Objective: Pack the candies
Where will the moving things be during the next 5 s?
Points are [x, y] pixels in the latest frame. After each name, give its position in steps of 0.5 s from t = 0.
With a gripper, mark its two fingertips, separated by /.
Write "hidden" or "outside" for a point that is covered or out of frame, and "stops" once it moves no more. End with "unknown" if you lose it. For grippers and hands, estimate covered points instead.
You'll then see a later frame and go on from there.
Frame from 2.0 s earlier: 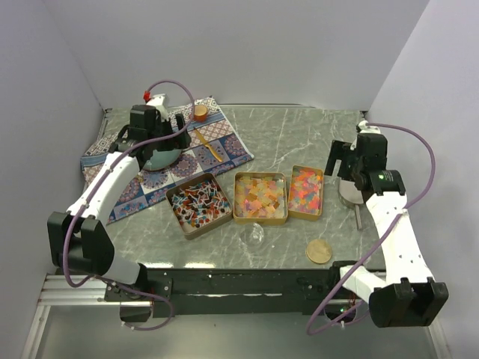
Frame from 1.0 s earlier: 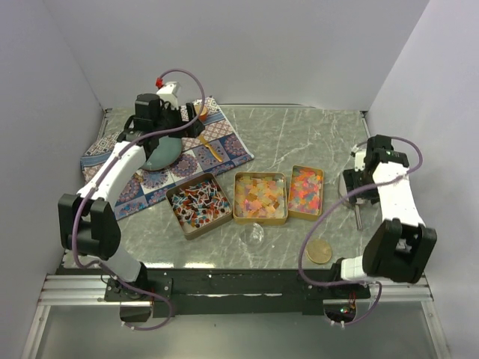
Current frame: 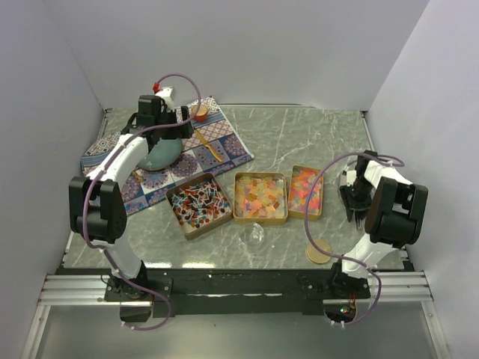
metal scoop: [352, 197] [350, 193] [294, 136] [264, 136] [238, 137] [249, 145] [275, 166] [288, 178] [286, 184] [281, 193] [267, 196]
robot's left gripper: [171, 131]/[193, 130] [172, 138]/[193, 137] [178, 143]/[198, 145] [195, 136]/[206, 138] [223, 145]/[228, 144] [213, 137]/[221, 135] [184, 155]/[196, 154] [172, 164]/[186, 161] [169, 167]/[184, 164] stops
robot's right gripper: [349, 220]/[360, 219] [358, 221]/[363, 220] [335, 160]/[338, 155] [299, 146]/[300, 140] [268, 140]/[268, 134] [268, 144]/[269, 138] [300, 164]/[299, 159] [311, 162]/[308, 158] [300, 166]/[297, 162] [300, 177]/[298, 174] [290, 181]/[288, 177]

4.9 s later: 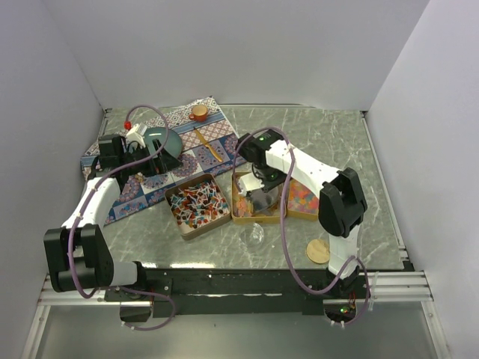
metal scoop: [268, 195] [259, 201] [257, 202] [260, 199] [260, 196] [253, 200] [245, 204] [245, 203] [259, 199] [274, 210] [270, 216]
tin of lollipops: [198, 206] [192, 211] [191, 212] [196, 211] [196, 211] [190, 214] [184, 217] stops
square tin of pastel gummies: [258, 197] [249, 199] [247, 199] [249, 198] [249, 199] [244, 202] [240, 204] stops
robot's left gripper: [168, 167]/[182, 163] [166, 165]/[180, 161] [159, 197]/[159, 197] [166, 221]/[166, 221] [170, 211]/[170, 211] [171, 204]/[171, 204] [172, 203]/[172, 203] [170, 175]/[170, 175] [161, 150]/[173, 144] [157, 139]/[170, 134] [159, 146]/[170, 140]
robot's right gripper: [290, 180]/[288, 176] [283, 192]/[282, 188] [286, 195]/[285, 191] [287, 189]/[286, 185] [287, 175]/[284, 171] [278, 185]/[276, 181] [272, 199]/[271, 194] [273, 205]/[273, 200] [292, 192]/[292, 187] [311, 200]/[310, 195] [308, 200]/[306, 195]

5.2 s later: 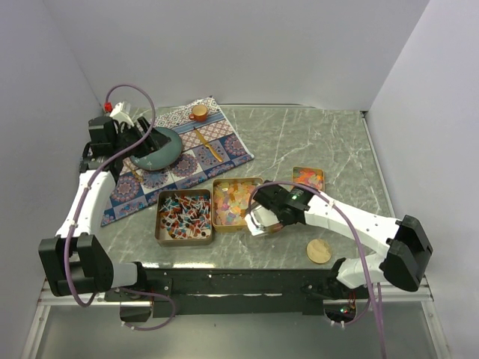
metal scoop: [268, 218] [262, 212] [256, 205] [240, 176] [223, 160] [220, 152] [215, 159] [206, 167] [194, 160] [196, 163] [200, 166]
robot's left gripper: [158, 144]/[170, 138] [156, 143]/[169, 138] [159, 143]/[171, 138] [191, 154]/[194, 152] [205, 152]/[205, 152] [188, 136]/[188, 136] [161, 183]/[161, 183] [173, 165]/[175, 154] [182, 171]/[183, 162] [182, 168]/[182, 168] [178, 175]/[179, 167]
robot's right gripper: [305, 198]/[303, 193] [302, 196]/[299, 191] [305, 197]/[302, 192] [280, 171]/[280, 165] [253, 163]/[254, 157] [250, 154]/[252, 149] [245, 157]/[245, 151] [235, 161]/[234, 155] [223, 157]/[222, 151] [223, 167]/[223, 161] [226, 168]/[227, 163]

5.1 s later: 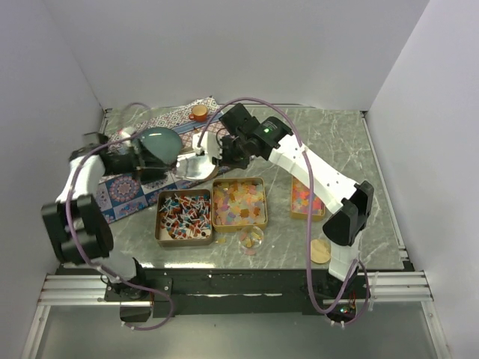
metal scoop: [201, 166] [203, 182] [209, 191] [205, 201] [201, 209] [192, 220] [180, 226] [177, 225] [177, 222] [174, 203] [175, 186]
tin of lollipops: [184, 217] [184, 217] [184, 217] [184, 217] [184, 217] [184, 217] [178, 223] [175, 226] stops
robot's left gripper: [168, 176]/[171, 166] [155, 217]/[159, 208] [159, 227]/[159, 227] [161, 228]/[161, 228] [160, 220]/[160, 220] [148, 205]/[148, 205] [134, 222]/[134, 222] [143, 232]/[143, 232] [145, 226]/[145, 226] [143, 195]/[143, 195] [154, 192]/[154, 192]
robot's right gripper: [230, 166]/[230, 161] [233, 162]/[231, 156] [229, 170]/[226, 166] [223, 170]/[219, 167] [221, 174]/[217, 171] [211, 184]/[207, 181] [203, 193]/[199, 190] [208, 199]/[205, 195] [209, 202]/[207, 198] [213, 184]/[211, 180] [203, 179]/[201, 174]

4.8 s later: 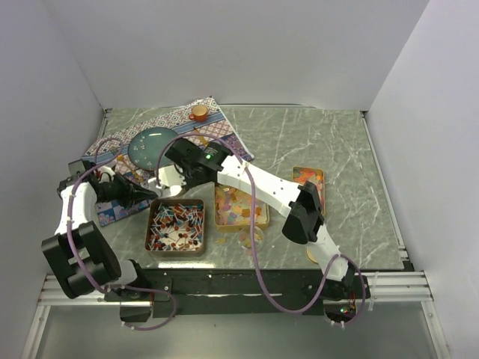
metal scoop: [172, 185] [181, 185] [198, 167] [224, 151] [238, 141] [243, 134] [243, 131] [243, 132] stops
tin of lollipops: [175, 228] [175, 228] [175, 228] [175, 228] [175, 228] [175, 227] [175, 225] [193, 206] [201, 205] stops
square tin of pastel gummies: [242, 203] [242, 203] [242, 203] [242, 203] [242, 203] [242, 203] [242, 203] [250, 203] [257, 203] stops
robot's left gripper: [154, 193]/[154, 193] [154, 188]/[154, 188] [134, 193]/[140, 183] [152, 211]/[160, 205] [136, 180]/[150, 176] [140, 209]/[154, 210] [151, 213]/[157, 213] [171, 197]/[171, 197] [180, 196]/[180, 196] [178, 192]/[191, 191] [172, 200]/[178, 199]
robot's right gripper: [205, 174]/[204, 169] [206, 184]/[206, 178] [228, 170]/[228, 165] [262, 155]/[264, 149] [270, 150]/[272, 145] [273, 142]/[275, 137] [273, 139]/[275, 134] [276, 140]/[278, 136] stops

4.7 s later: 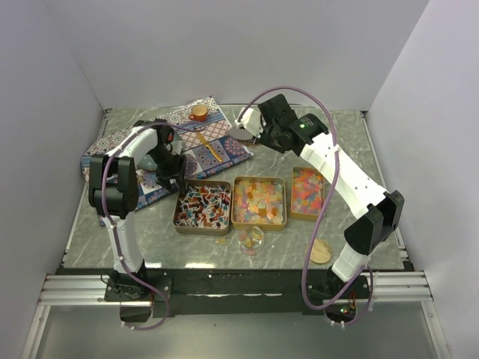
metal scoop: [245, 134] [246, 134] [246, 135] [256, 139] [261, 143] [263, 146] [258, 148] [242, 149] [232, 145] [230, 146] [228, 150]
tin of lollipops: [203, 207] [202, 207] [204, 203] [209, 199] [219, 197] [234, 190] [245, 185] stops
square tin of pastel gummies: [259, 203] [259, 203] [261, 202] [264, 202] [273, 201] [287, 201] [298, 200] stops
narrow tin of bright gummies: [308, 193] [308, 193] [308, 193] [308, 193] [316, 193] [329, 194] [339, 194] stops
robot's left gripper: [172, 192]/[184, 191] [176, 202]/[176, 202] [181, 196]/[181, 196] [186, 191]/[186, 191] [199, 187]/[199, 187] [213, 179]/[214, 179] [205, 162]/[217, 158] [212, 151]/[215, 147] [216, 147]/[217, 144] stops
robot's right gripper: [278, 143]/[280, 138] [279, 142]/[282, 137] [279, 142]/[282, 137] [286, 144]/[289, 139] [295, 150]/[297, 145] [296, 157]/[298, 152] [291, 155]/[293, 150] [271, 153]/[272, 148] [253, 151]/[254, 146] [252, 152]/[254, 148] [243, 159]/[245, 152]

